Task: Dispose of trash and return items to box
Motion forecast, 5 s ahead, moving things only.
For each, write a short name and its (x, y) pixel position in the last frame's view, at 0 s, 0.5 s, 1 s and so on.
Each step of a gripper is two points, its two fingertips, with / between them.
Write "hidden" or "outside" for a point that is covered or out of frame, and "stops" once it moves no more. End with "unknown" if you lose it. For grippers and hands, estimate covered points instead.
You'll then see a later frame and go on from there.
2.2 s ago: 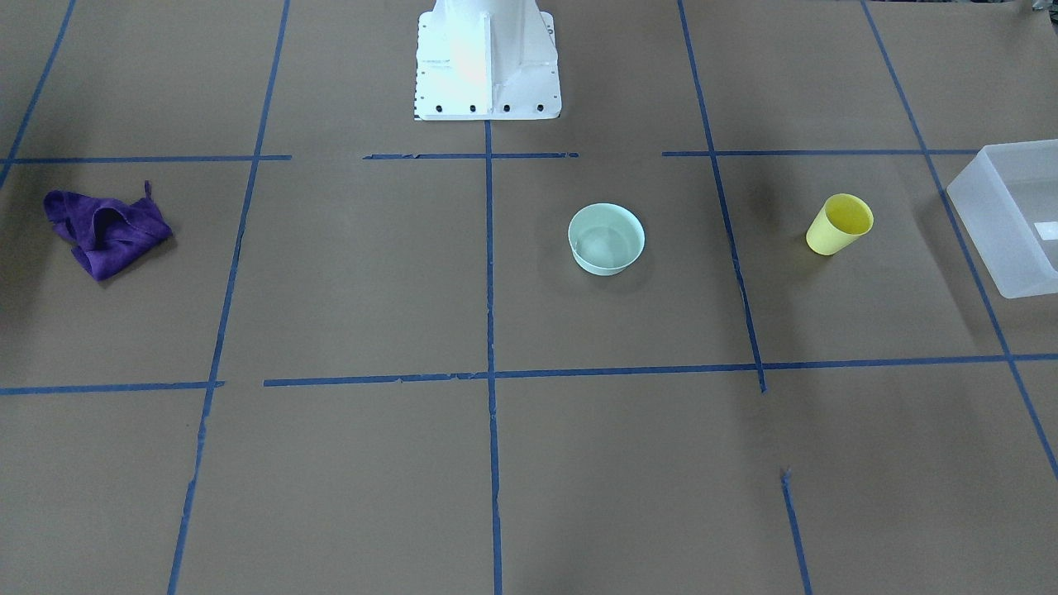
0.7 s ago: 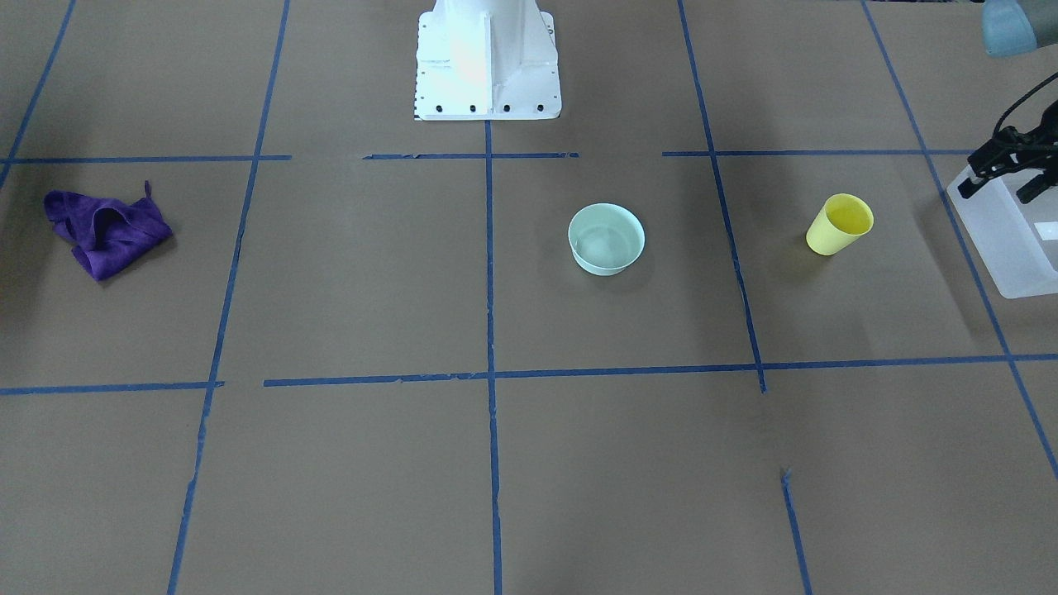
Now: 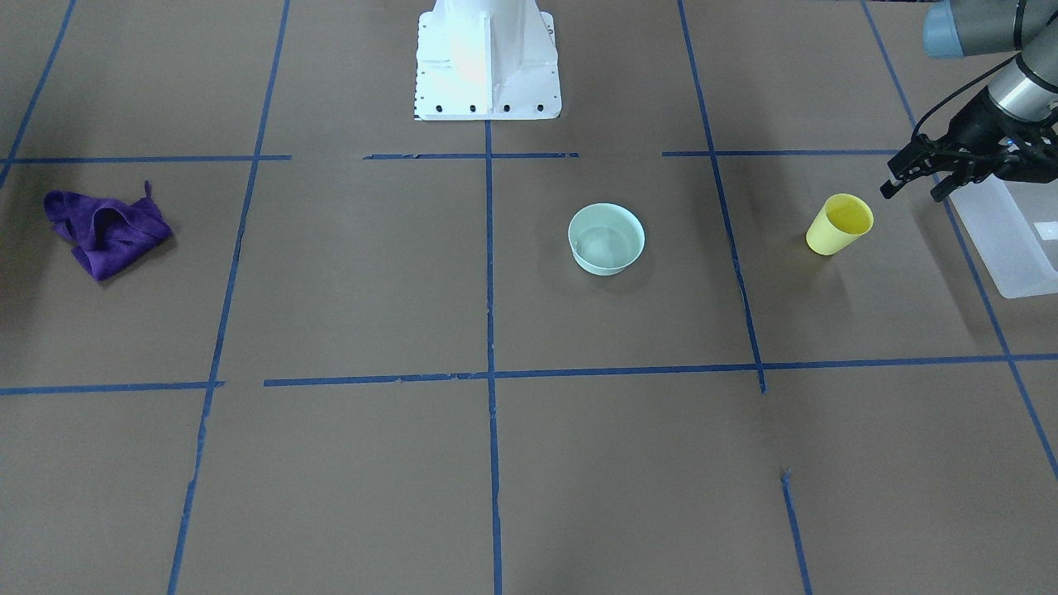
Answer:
yellow cup: (838, 225) (838, 225) (838, 225) (835, 225) (832, 222) (835, 207) (848, 196) (889, 194) (930, 195) (970, 201) (1007, 206)
robot's left gripper: (920, 201)/(873, 199) (894, 213)/(848, 213) (885, 217)/(839, 216) (875, 222)/(837, 222) (849, 223)/(847, 223) (849, 207)/(847, 207) (857, 194)/(856, 194) (892, 189)/(890, 189) (960, 197)/(958, 196) (1010, 203)/(1007, 203) (1036, 207)/(1034, 206)
robot's right gripper: outside outside outside outside outside outside (8, 244)/outside (119, 241)/(60, 248) (156, 224)/(99, 234) (154, 208)/(97, 218) (140, 213)/(99, 219)

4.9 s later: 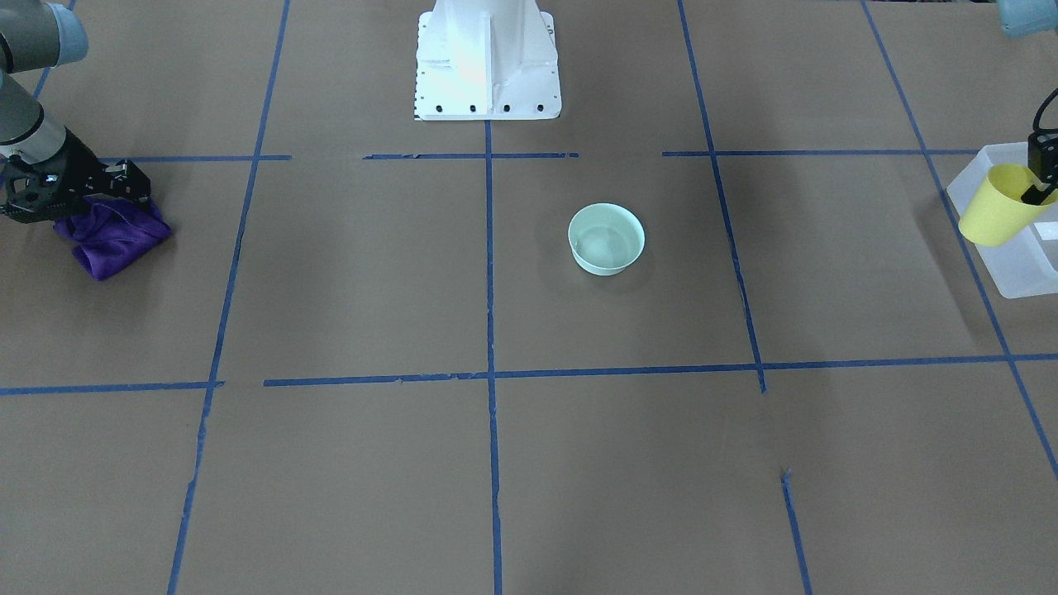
yellow cup: (1002, 205) (1031, 211) hidden hidden hidden hidden hidden (1044, 205) stops
purple cloth: (107, 231) (107, 233) (85, 231) (61, 229) (37, 227) hidden hidden hidden hidden hidden hidden
robot's left gripper: (1034, 206)/(1032, 206) outside outside outside outside outside outside outside outside outside outside
robot's right gripper: (145, 210)/(98, 218) (118, 219)/(111, 220) (96, 210)/(94, 210) (55, 196)/(53, 196) outside outside outside outside outside outside outside

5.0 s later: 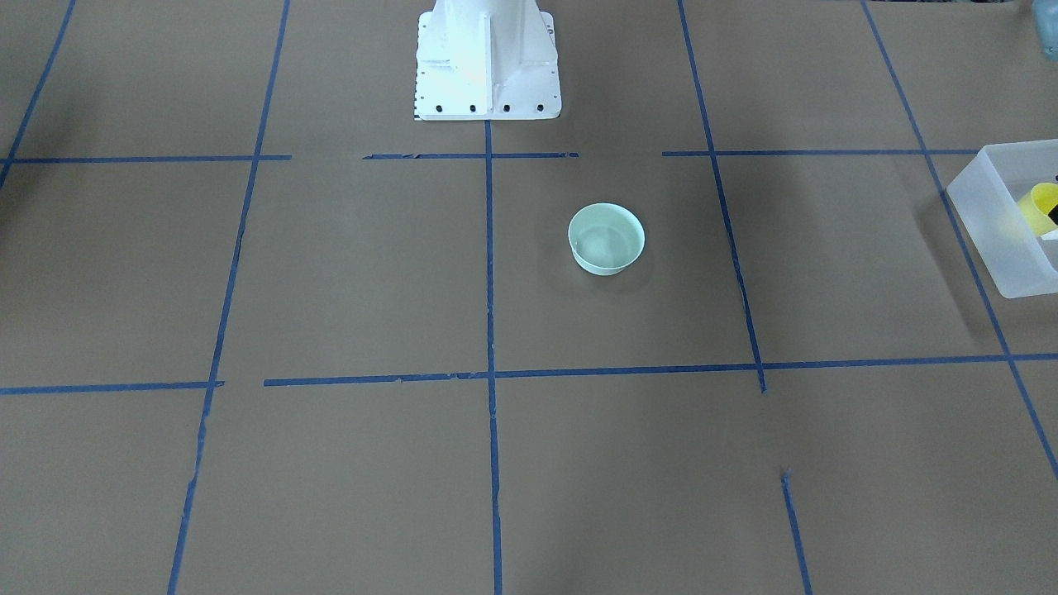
mint green bowl: (605, 238) (605, 238) (605, 238) (605, 238) (605, 238) (605, 238) (601, 234) (596, 230) (664, 241) (739, 253) (836, 257)
robot's left gripper: outside (1021, 250)/(958, 246) (882, 252)/(825, 248) (783, 246)/(729, 247) (710, 234)/(659, 239) (671, 235)/(623, 242) (645, 234)/(616, 239) (626, 232)/(624, 232) (667, 237)/(665, 237) (748, 257)/(746, 257) (880, 268)/(878, 268)

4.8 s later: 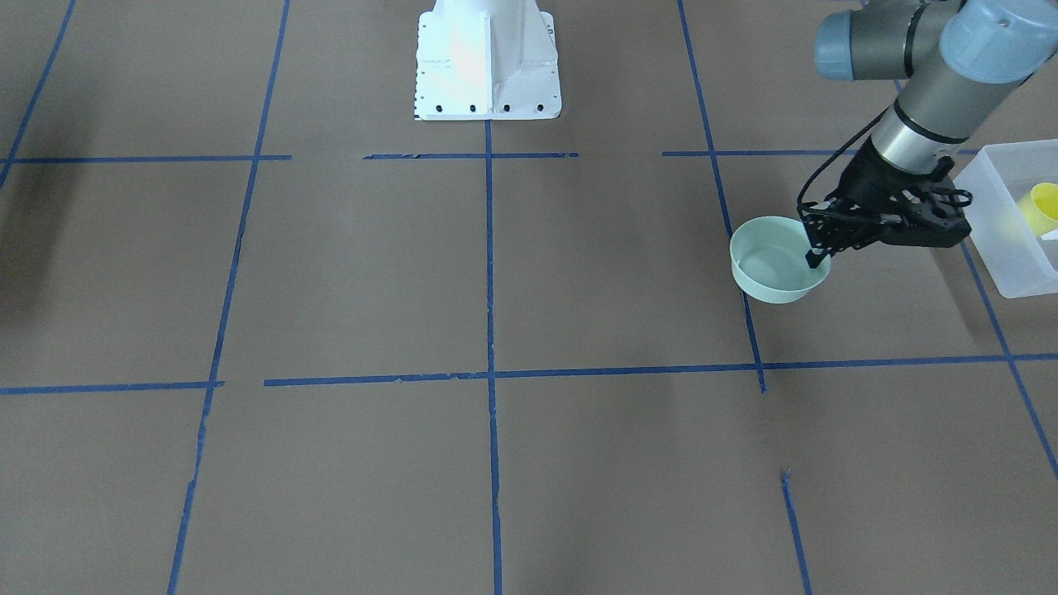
mint green bowl: (780, 259) (904, 253) (1027, 247) hidden hidden hidden hidden hidden hidden hidden hidden
robot's left gripper: (815, 264)/(813, 264) (957, 267)/(955, 267) outside outside outside outside outside outside outside outside outside

